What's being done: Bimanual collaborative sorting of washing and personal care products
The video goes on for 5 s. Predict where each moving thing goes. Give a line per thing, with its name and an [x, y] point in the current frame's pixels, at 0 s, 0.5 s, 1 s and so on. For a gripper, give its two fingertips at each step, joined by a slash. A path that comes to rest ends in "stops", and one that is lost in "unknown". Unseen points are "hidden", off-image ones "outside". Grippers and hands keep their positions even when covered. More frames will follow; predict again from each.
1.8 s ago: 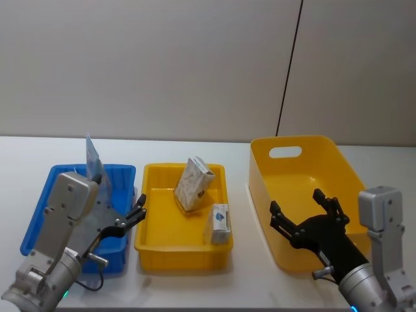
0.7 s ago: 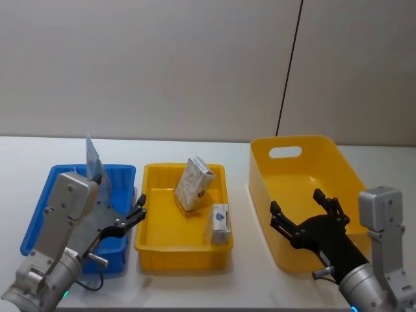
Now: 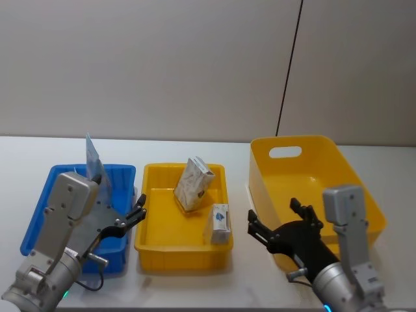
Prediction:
small white carton with blue logo: [218, 225] [218, 225] [218, 225] [218, 225] [215, 224] [211, 223] [211, 215] [214, 191] [235, 161] [282, 154] [298, 166]
robot's right gripper: [249, 213]/[290, 200] [223, 225]/[262, 214] [207, 226]/[245, 217] [195, 225]/[233, 217] [192, 225]/[225, 219] [201, 223]/[216, 220] [201, 216]/[215, 213] [202, 192]/[217, 189] [228, 161]/[243, 158] [276, 154]/[291, 152] [294, 167]/[309, 165]

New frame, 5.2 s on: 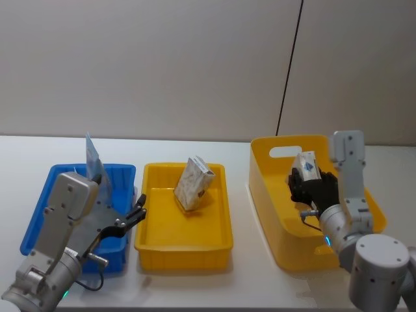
small white carton with blue logo: [304, 170] [289, 218] [287, 218] stops
light blue and white tube with red logo: [83, 211] [83, 211] [83, 211] [83, 211] [83, 211] [82, 210] [79, 209] [77, 209] [82, 192] [86, 176] [103, 160]
robot's left gripper: [101, 177]/[143, 198] [101, 177]/[143, 198] [97, 176]/[140, 197] [73, 173]/[116, 192] [61, 185]/[103, 202] [61, 201]/[100, 215] [61, 201]/[99, 214] [68, 200]/[90, 208] [69, 201]/[82, 206] [74, 177]/[85, 182] [98, 148]/[109, 154]
robot's right gripper: [295, 169]/[313, 167] [290, 171]/[326, 166] [286, 166]/[327, 160] stops

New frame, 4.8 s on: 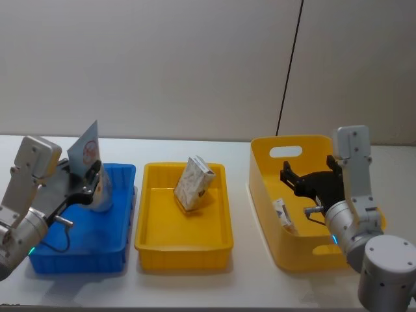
light blue and white tube with red logo: [88, 166] [125, 152] [158, 138] [176, 133] [182, 131] stops
robot's left gripper: [87, 156]/[98, 162] [121, 139]/[132, 146] [160, 129]/[171, 136] [178, 124]/[188, 132] [183, 123]/[193, 130] stops
robot's right gripper: [286, 164]/[327, 157] [286, 164]/[327, 157] [286, 164]/[327, 157] [284, 165]/[325, 157] [267, 171]/[307, 159] [240, 183]/[276, 163] [223, 188]/[255, 160] [218, 183]/[247, 151] [208, 181]/[234, 148] [196, 178]/[221, 145] [181, 178]/[206, 145]

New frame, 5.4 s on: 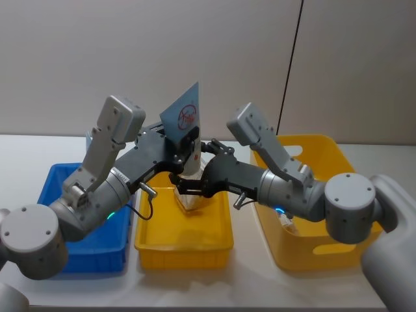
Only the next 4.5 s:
light blue and white tube with red logo: [184, 131] [185, 130] [186, 130] [202, 122] [219, 115] [249, 117] [283, 124] [310, 140] [313, 157] [300, 198]
robot's left gripper: [185, 122]/[195, 130] [185, 122]/[195, 130] [181, 118]/[201, 133] [173, 112]/[209, 139] stops
robot's right gripper: [169, 177]/[193, 145] [167, 167]/[185, 144] [167, 164]/[184, 144] [177, 154]/[195, 137] [198, 144]/[218, 131] [229, 142]/[252, 134] [266, 153]/[289, 148] [296, 171]/[319, 168] [302, 180]/[325, 178] [295, 183]/[331, 179]

